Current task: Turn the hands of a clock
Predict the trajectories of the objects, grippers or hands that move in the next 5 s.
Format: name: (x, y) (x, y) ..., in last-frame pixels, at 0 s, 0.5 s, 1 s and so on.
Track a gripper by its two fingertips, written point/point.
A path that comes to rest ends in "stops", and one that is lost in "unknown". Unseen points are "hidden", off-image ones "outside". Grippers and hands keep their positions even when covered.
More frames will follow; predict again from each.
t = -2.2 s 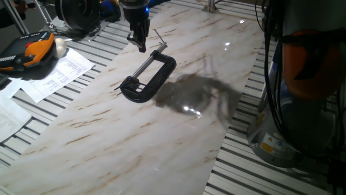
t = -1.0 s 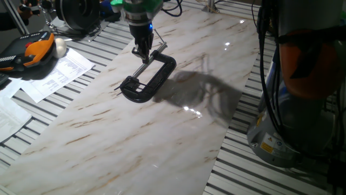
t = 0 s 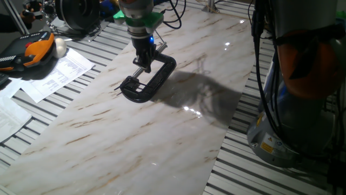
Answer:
gripper: (148, 71)/(148, 71) (149, 73)/(149, 73) (149, 73)/(149, 73) (149, 73)/(149, 73) (149, 73)/(149, 73) (148, 74)/(148, 74) (148, 80)/(148, 80) stops

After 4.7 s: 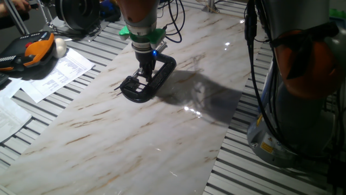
long black clock hand: (139, 83) (139, 83) (139, 83) (139, 84) (139, 86) (138, 87) (137, 89) (136, 90) (134, 91) (132, 92) (130, 93)
short black clock hand: (137, 87) (137, 87) (137, 87) (137, 87) (137, 87) (136, 88) (135, 89) (134, 90) (133, 90) (131, 91) (130, 92)
gripper: (149, 81)/(149, 81) (149, 81)/(149, 81) (148, 82)/(148, 82) (147, 85)/(147, 85) (146, 87)/(146, 87) (144, 88)/(144, 88) (142, 90)/(142, 90) (140, 91)/(140, 91) (138, 92)/(138, 92) (136, 92)/(136, 92) (134, 93)/(134, 93)

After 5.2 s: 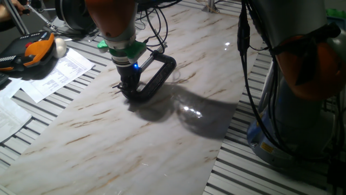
short black clock hand: (129, 92) (128, 92) (126, 92) (125, 91) (124, 91) stops
gripper: (133, 93)/(133, 93) (132, 94)/(132, 94) (130, 95)/(130, 95) (128, 95)/(128, 95) (127, 95)/(127, 95) (126, 95)/(126, 95) (125, 94)/(125, 94) stops

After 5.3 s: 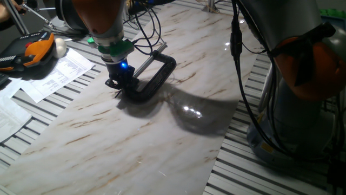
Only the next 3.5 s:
gripper: (125, 92)/(125, 92) (125, 91)/(125, 91) (127, 87)/(127, 87) (133, 80)/(133, 80) (142, 72)/(142, 72) (145, 67)/(145, 67) (149, 63)/(149, 63) (150, 63)/(150, 63)

